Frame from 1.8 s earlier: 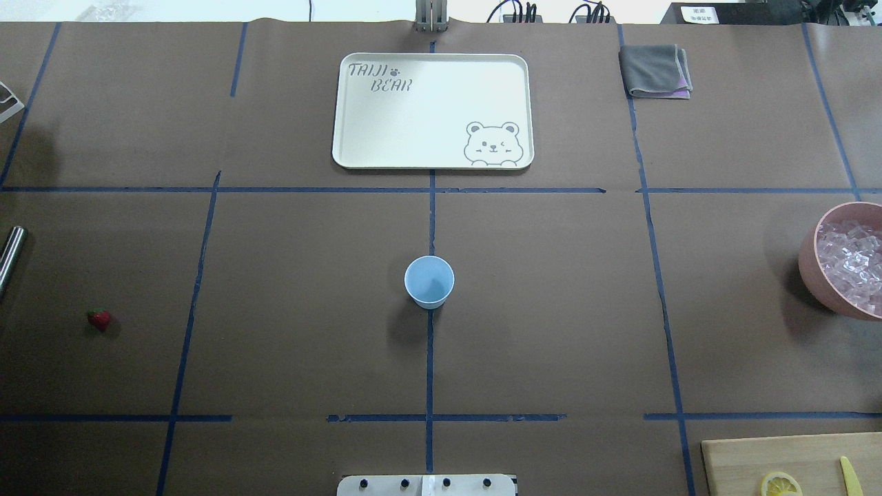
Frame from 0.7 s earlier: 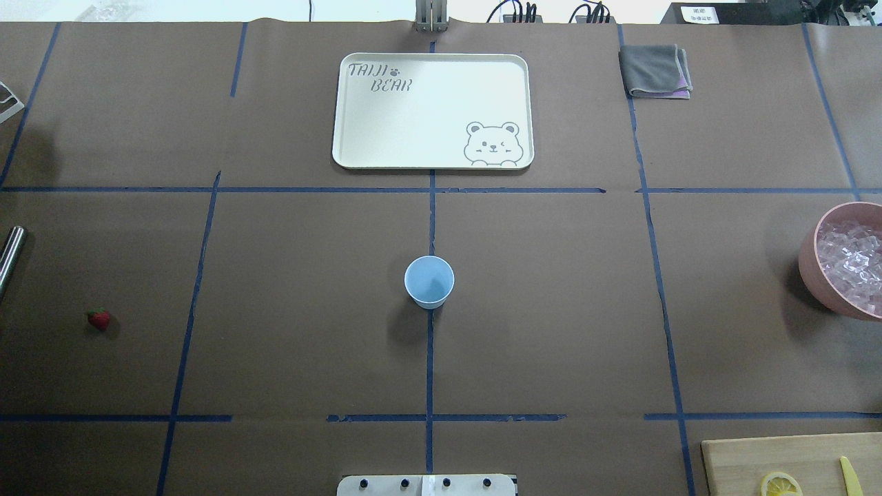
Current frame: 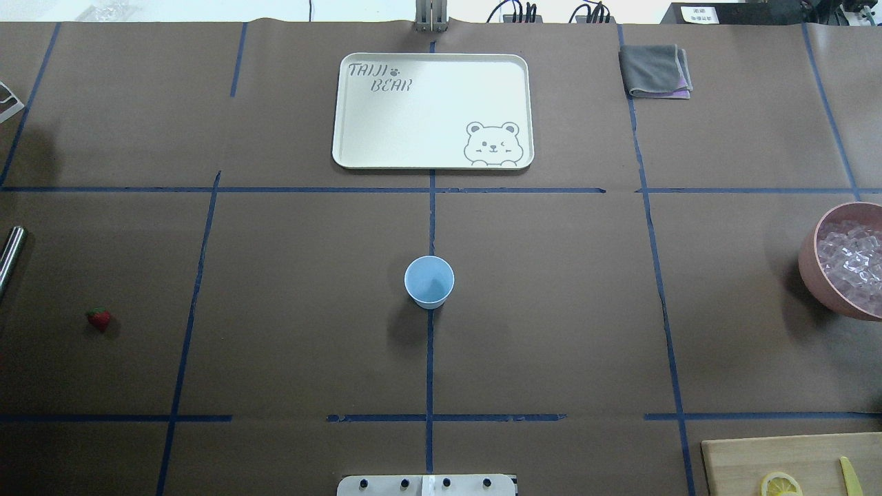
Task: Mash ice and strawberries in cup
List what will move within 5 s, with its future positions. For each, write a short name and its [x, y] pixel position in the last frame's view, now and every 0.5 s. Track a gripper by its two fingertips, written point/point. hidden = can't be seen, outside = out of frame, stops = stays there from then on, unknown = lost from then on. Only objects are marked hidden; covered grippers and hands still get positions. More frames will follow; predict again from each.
clear ice cube: [849, 244] [849, 244] [849, 244] [849, 244] [852, 244] [847, 230] [833, 205] [819, 180] [735, 175] [626, 196] [528, 228]
robot's right gripper: outside [861, 218]/outside [849, 232]/outside [841, 239]/outside [838, 242]/[876, 237] [852, 241]/[865, 239] [868, 209]/[881, 207] [826, 172]/[840, 170] [699, 171]/[711, 167] [603, 191]/[615, 187] [517, 222]/[531, 218]

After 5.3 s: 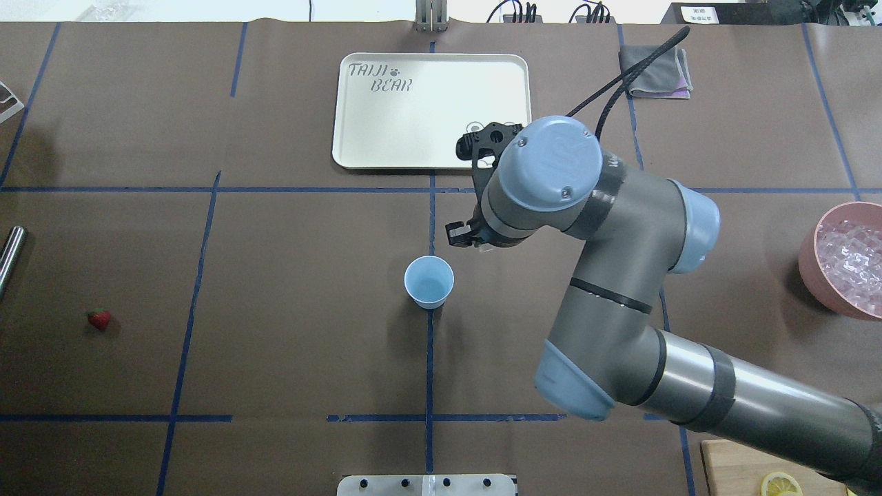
clear ice cube: [484, 247] hidden hidden hidden hidden [437, 288] stops
robot's right gripper: [474, 241]/[488, 238] [428, 254]/[442, 252] [425, 266]/[439, 263] [413, 275]/[449, 267] [405, 270]/[462, 261] [483, 234]/[540, 225] [623, 218]/[676, 197] [771, 217]/[815, 186] [855, 235]/outside [873, 253]/outside [858, 266]/[880, 235]

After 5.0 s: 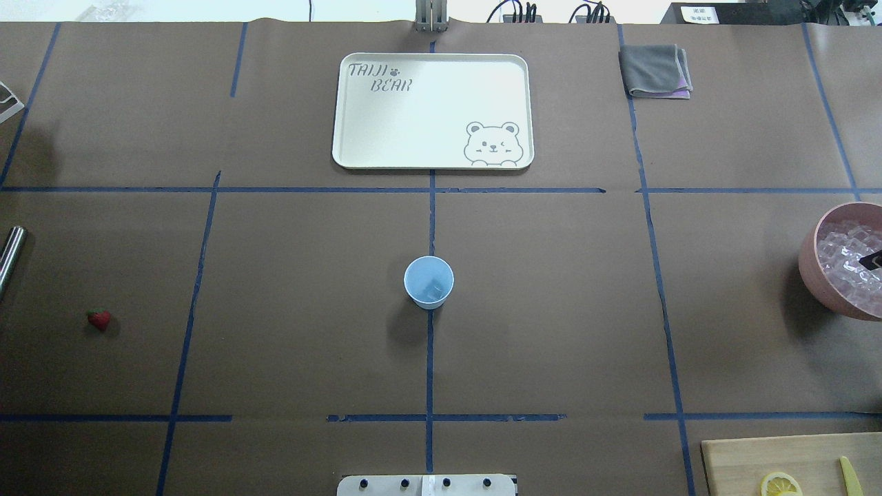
clear ice cube: [852, 273] [852, 273] [852, 273] [853, 269] [854, 251] [840, 227] [645, 206] [505, 224] [429, 251] [425, 264] [424, 276]
robot's right gripper: [858, 266]/[880, 234] [850, 274]/[869, 245] [846, 274]/[860, 252] [845, 271]/[852, 259] [851, 247]/[858, 239] [786, 199]/[797, 196] [623, 199]/[637, 197] [493, 221]/[507, 221] [419, 244]/[433, 245] [414, 270]/[428, 271] [406, 277]/[441, 279]

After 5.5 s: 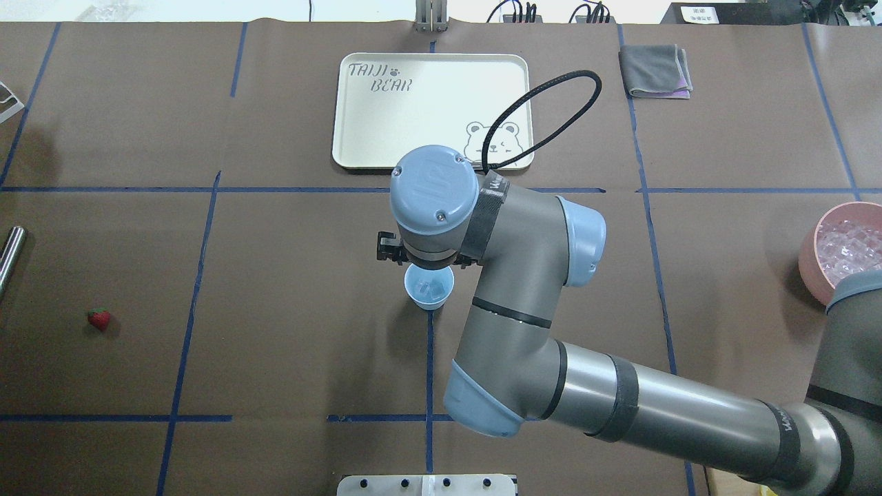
robot's right gripper: [403, 260]/[459, 263] [486, 220]/[544, 217] [636, 183]/[690, 172] [761, 193]/[809, 174] [822, 221]/[865, 199] [857, 253]/outside [868, 266]/outside [862, 272]/outside [858, 278]/outside [857, 279]/outside [866, 268]/[876, 263]

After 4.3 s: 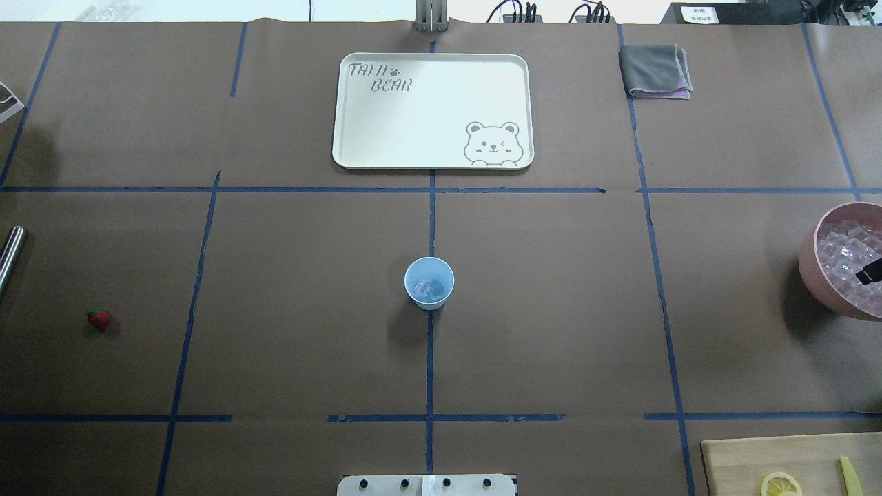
clear ice cube: [861, 282] [866, 274] [869, 258] [800, 246] [662, 242] [524, 238] [460, 255] [426, 277] [427, 281] stops
robot's right gripper: [855, 280]/outside [864, 275]/[874, 270] [865, 242]/[875, 238] [788, 190]/[801, 188] [634, 201]/[647, 200] [504, 223]/[518, 223] [428, 248]/[442, 249] [415, 270]/[428, 271] [414, 274]/[437, 275] [396, 267]/[451, 269] [431, 218]/[489, 221]

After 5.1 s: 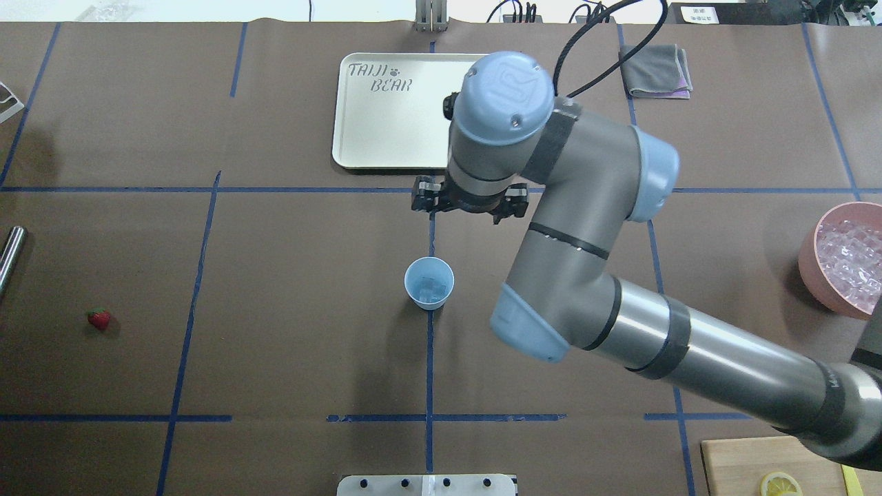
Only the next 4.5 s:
robot's left gripper: outside outside outside outside outside outside outside/[10, 214] [31, 255]/[78, 266] [56, 287]/[106, 294] [71, 301]/[121, 308]
robot's right gripper: [458, 206]/[517, 208] [618, 174]/[673, 166] [816, 181]/[864, 159] outside outside stops

